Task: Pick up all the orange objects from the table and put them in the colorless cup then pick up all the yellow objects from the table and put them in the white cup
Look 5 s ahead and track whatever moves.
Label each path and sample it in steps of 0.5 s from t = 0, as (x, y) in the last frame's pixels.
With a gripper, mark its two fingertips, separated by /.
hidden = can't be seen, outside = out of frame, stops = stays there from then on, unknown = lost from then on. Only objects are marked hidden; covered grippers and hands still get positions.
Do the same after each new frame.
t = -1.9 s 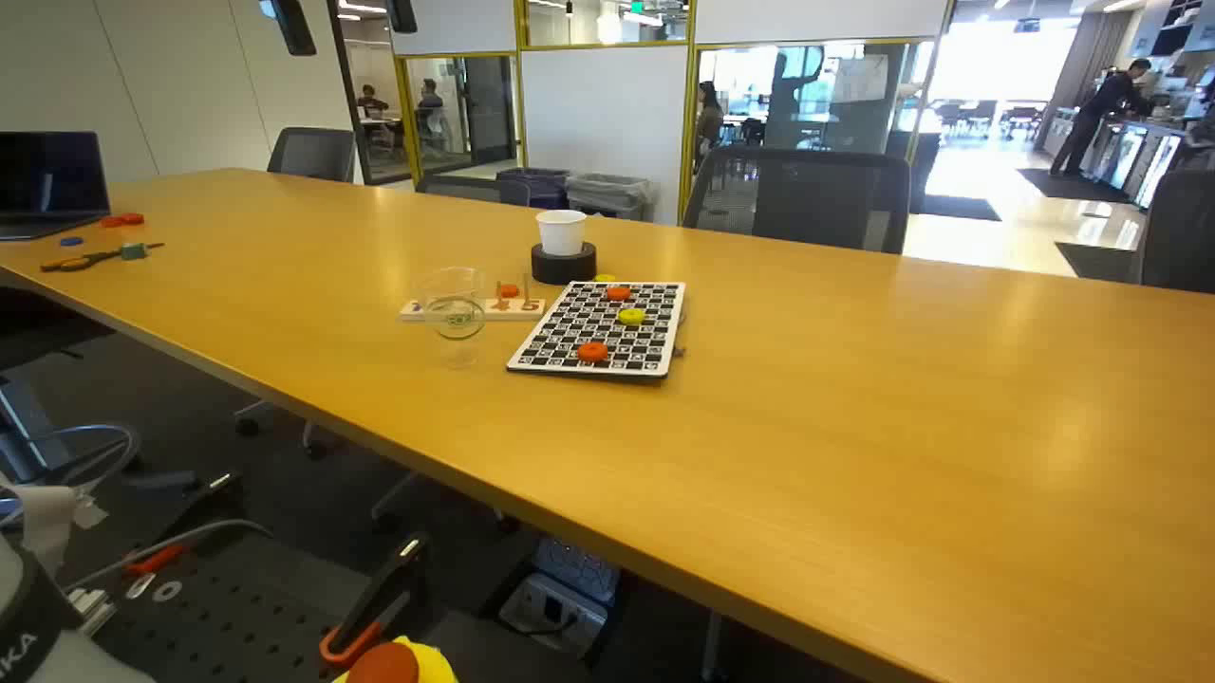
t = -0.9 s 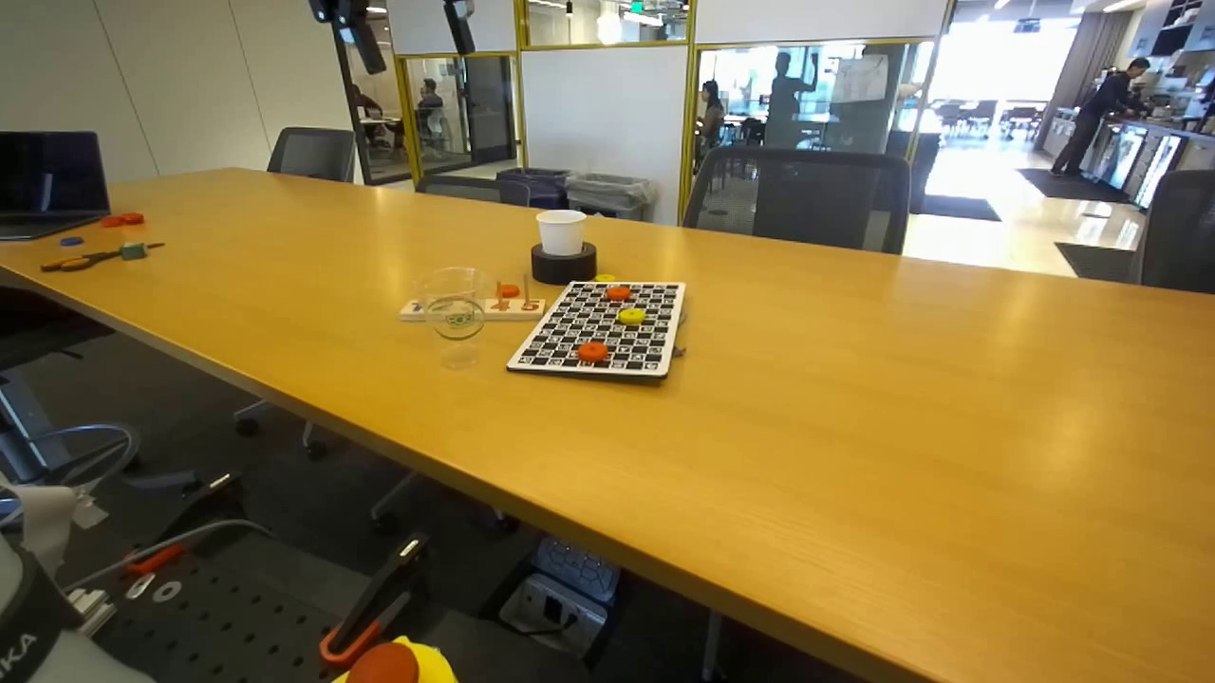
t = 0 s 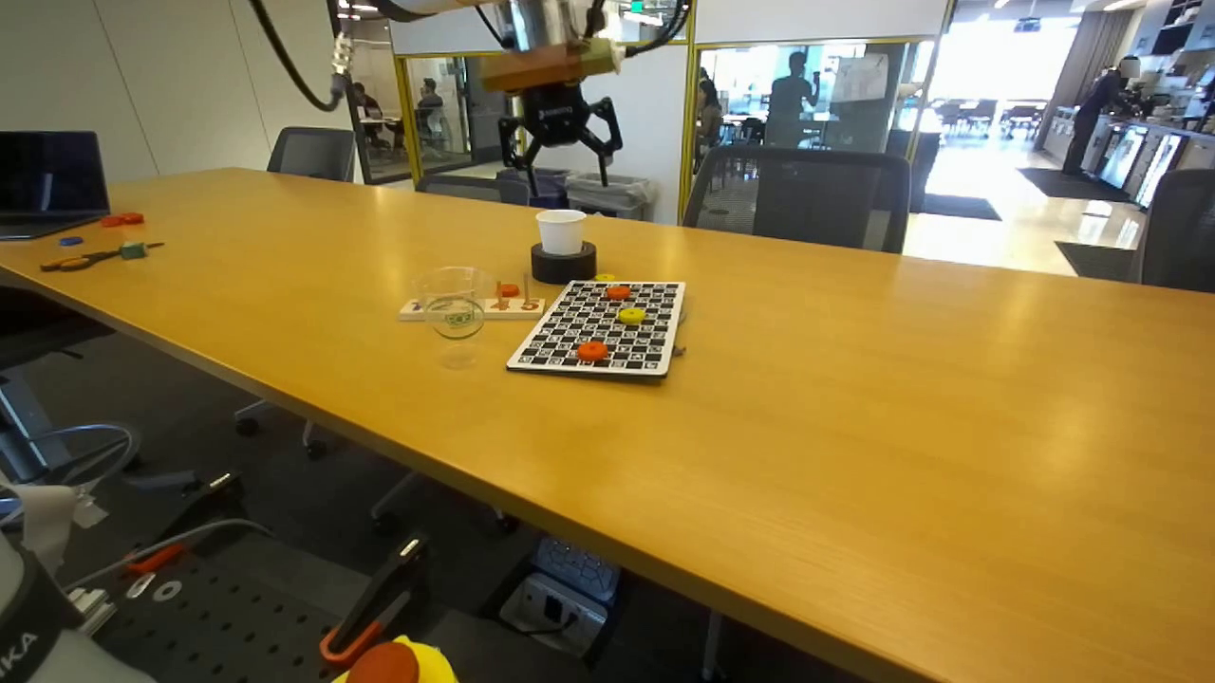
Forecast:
gripper: (603, 185)/(540, 196) (644, 221)/(589, 227) (649, 242)/(598, 247) (646, 251)/(596, 256) (640, 265)/(592, 268) (637, 271)/(589, 273) (637, 276)/(590, 277) (639, 278)/(592, 279) (639, 281)/(592, 281) (631, 281)/(599, 281) (629, 278)/(608, 279)

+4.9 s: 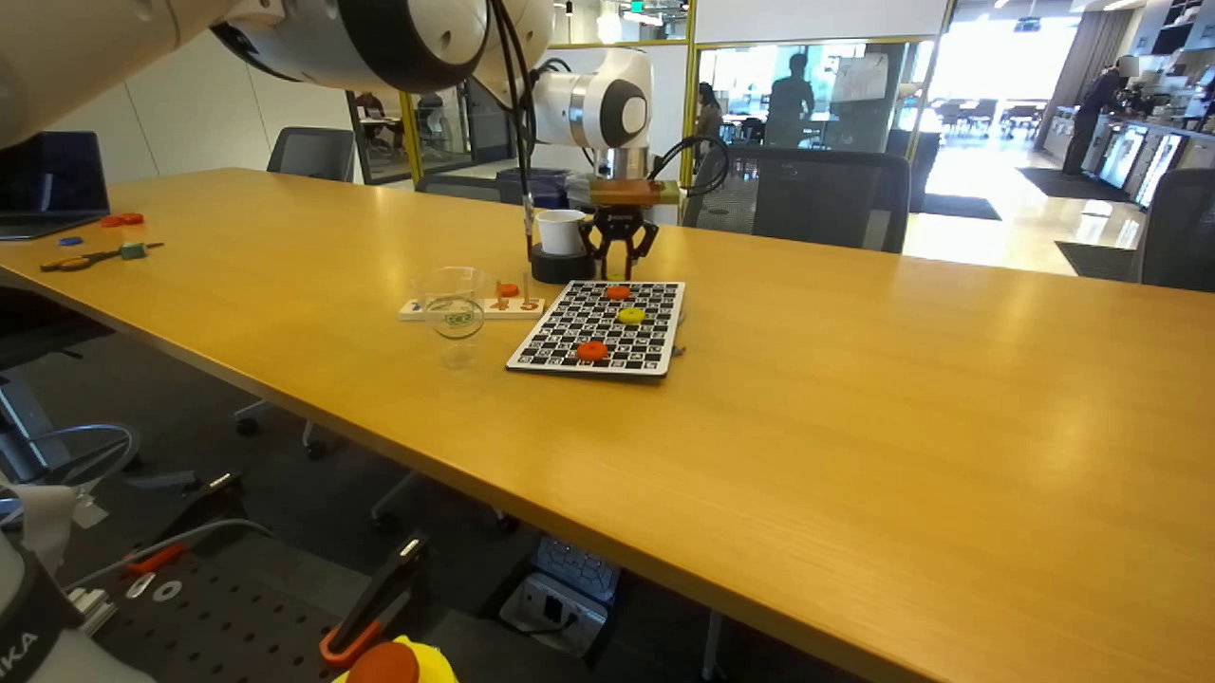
yellow disc: (615, 277) (598, 247) (580, 218) (563, 190) (557, 202) (552, 211) hidden hidden hidden hidden hidden
gripper: (627, 279)/(606, 280) (637, 231)/(615, 233) (619, 167)/(597, 169) (576, 193)/(554, 192) (567, 208)/(545, 206) (568, 214)/(546, 211) (588, 210)/(546, 205) (610, 171)/(565, 164) (620, 234)/(583, 223) (621, 291)/(587, 277) (622, 299)/(589, 285)

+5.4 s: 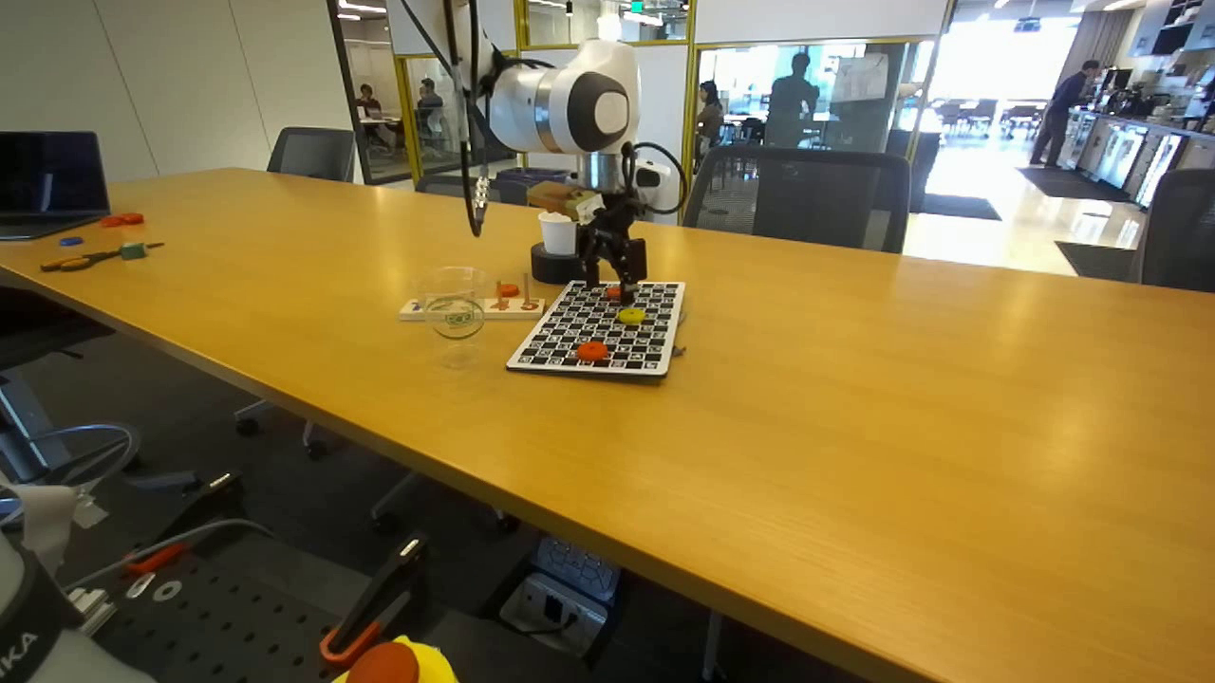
orange disc: (619, 292) (619, 292) (619, 292) (619, 292) (619, 292) (617, 289) (595, 263) (549, 243) (501, 254) (475, 261) (466, 286)
gripper: (626, 305)/(594, 290) (637, 304)/(607, 287) (638, 302)/(607, 285) (632, 303)/(601, 286) (627, 304)/(603, 290) (624, 301)/(610, 293) (605, 270)/(591, 264) (555, 244)/(542, 237) (505, 267)/(491, 259) (483, 269)/(467, 261) (471, 276)/(455, 267)

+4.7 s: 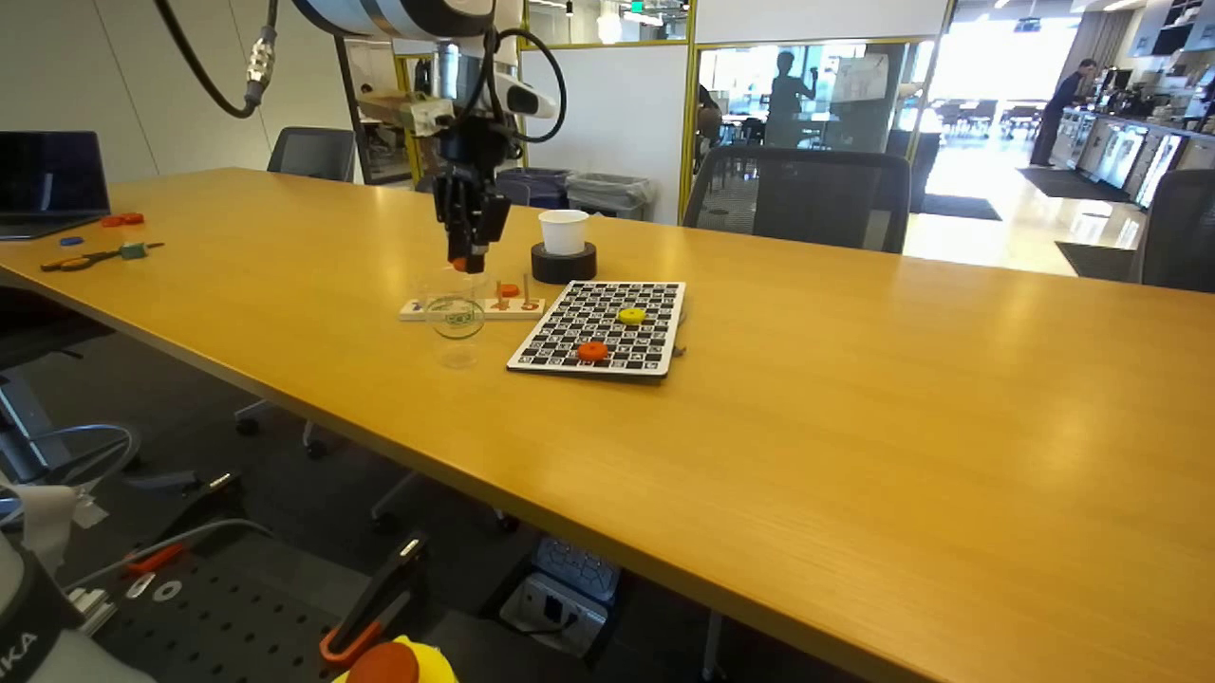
orange disc: (467, 262) (464, 307) (454, 351) stops
yellow disc: (632, 315) (632, 315) (632, 315) (632, 315) (632, 315) (632, 315) (632, 315) (630, 315) (624, 280) (618, 243) (596, 213)
gripper: (475, 272)/(459, 263) (474, 277)/(451, 264) (501, 266)/(466, 245) (565, 282)/(531, 259) (612, 320)/(580, 298) (639, 321)/(609, 300) (650, 323)/(620, 303) (645, 322)/(629, 311) (631, 322)/(618, 314) (633, 257)/(620, 251) (608, 212)/(595, 205)

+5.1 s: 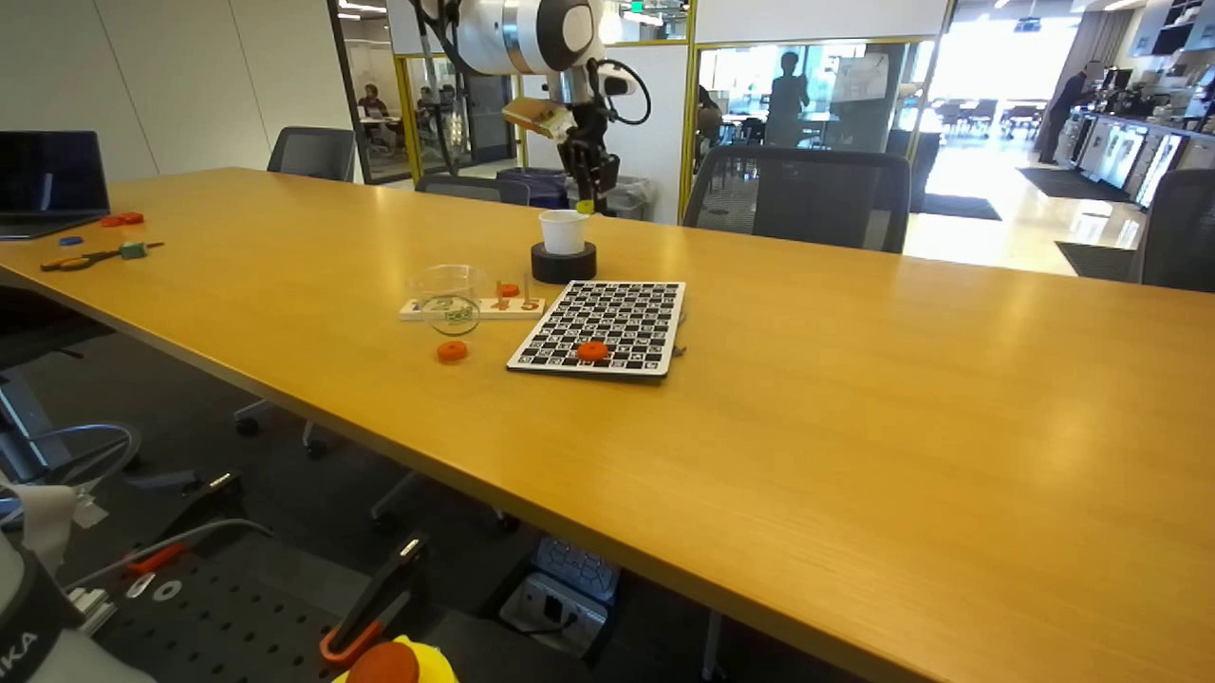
orange disc: (509, 290) (509, 290) (509, 290) (509, 290) (509, 290) (509, 290) (509, 290) (509, 290) (508, 290) (510, 287) (512, 260)
gripper: (601, 211)/(588, 204) (586, 210)/(573, 203) (581, 215)/(559, 204) (558, 207)/(525, 194) (514, 242)/(480, 229) (513, 279)/(479, 265) (526, 289)/(492, 276) (525, 292)/(492, 280) (522, 295)/(493, 284) (516, 296)/(501, 291) (528, 265)/(513, 259)

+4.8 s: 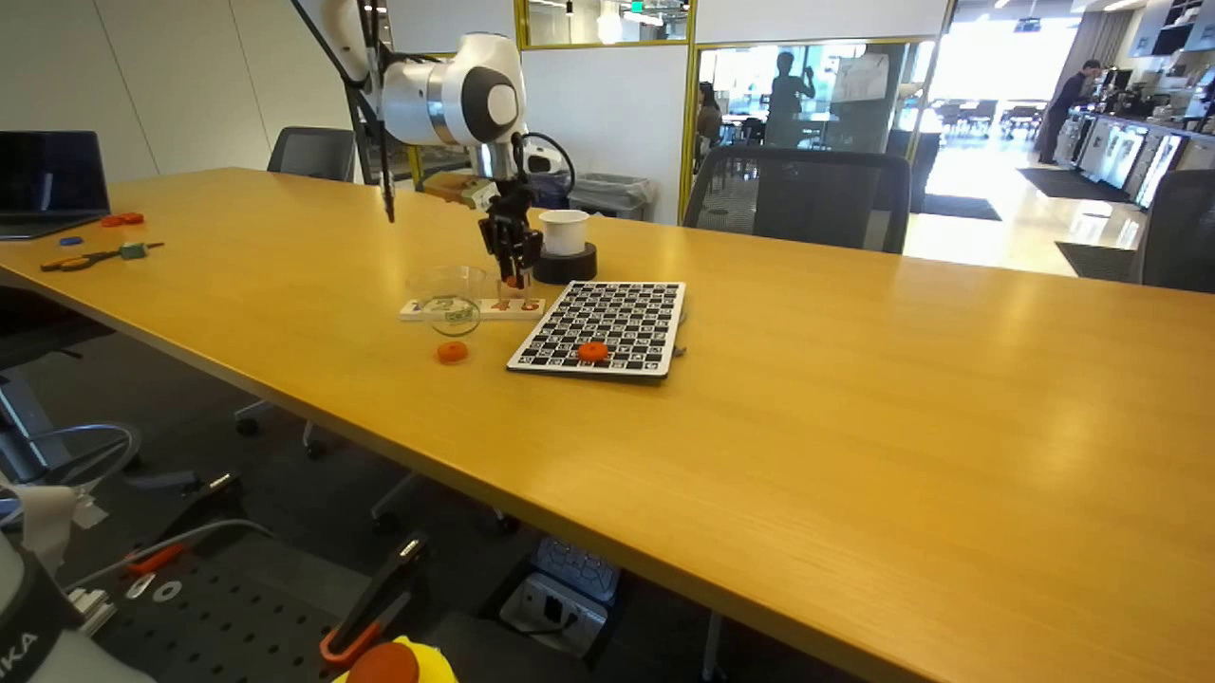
orange disc: (514, 281) (506, 233) (465, 230) (450, 250) (442, 276) (449, 339) stops
gripper: (524, 287)/(510, 281) (515, 240)/(500, 234) (476, 239)/(459, 232) (457, 258)/(439, 249) (450, 281)/(431, 271) (481, 279)/(445, 258) (535, 279)/(507, 252) (561, 326)/(541, 299) (574, 352)/(561, 324) (580, 367)/(567, 337) (591, 366)/(579, 334)

